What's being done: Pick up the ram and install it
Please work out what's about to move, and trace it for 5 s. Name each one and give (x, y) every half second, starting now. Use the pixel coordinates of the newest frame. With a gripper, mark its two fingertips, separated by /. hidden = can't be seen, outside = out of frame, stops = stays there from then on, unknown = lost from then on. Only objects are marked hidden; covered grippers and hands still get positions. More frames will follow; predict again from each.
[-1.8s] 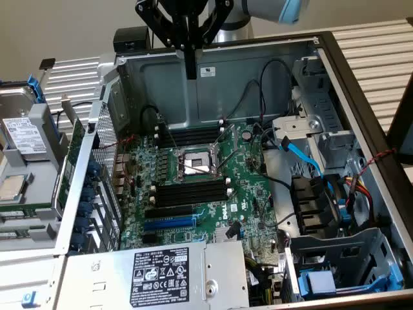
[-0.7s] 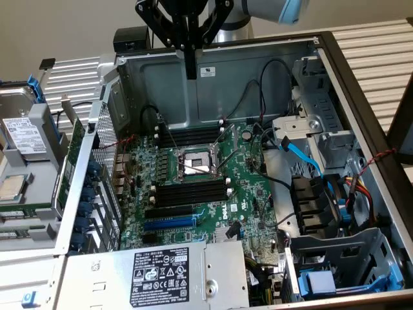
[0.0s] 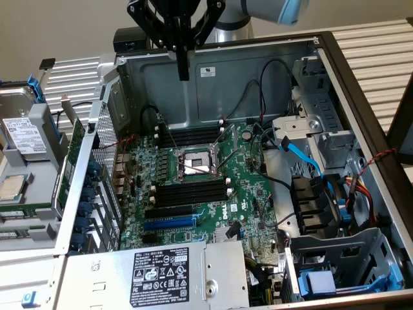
black two-finger gripper: (185, 79)/(184, 81) (173, 81)/(172, 83) (161, 83)/(160, 85) (148, 85)/(147, 87) (136, 88)/(134, 90) (124, 90)/(122, 92) (111, 93)/(109, 95) (99, 95)/(96, 98) (84, 98)/(81, 101) (67, 101)/(65, 104) (52, 105)/(48, 108)

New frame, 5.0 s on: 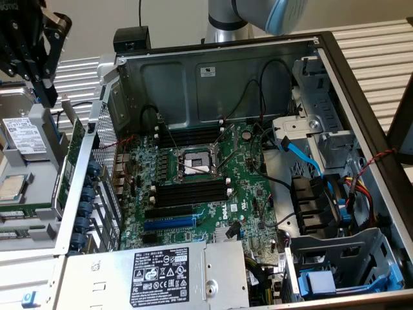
black two-finger gripper: (52, 105)/(48, 108) (35, 108)/(32, 111) (19, 111)/(15, 115) outside outside outside outside outside outside outside outside

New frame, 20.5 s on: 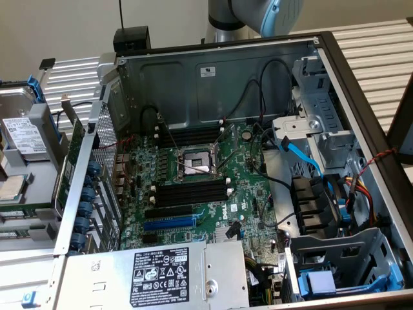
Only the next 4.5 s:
black two-finger gripper: (3, 180)/(0, 198) (4, 185)/(0, 203) (7, 190)/(0, 209) (9, 195)/(1, 214) (11, 200)/(4, 219) (14, 205)/(7, 224) (16, 209)/(9, 229) (18, 213)/(12, 233) (20, 217)/(15, 236) (23, 220)/(17, 239)

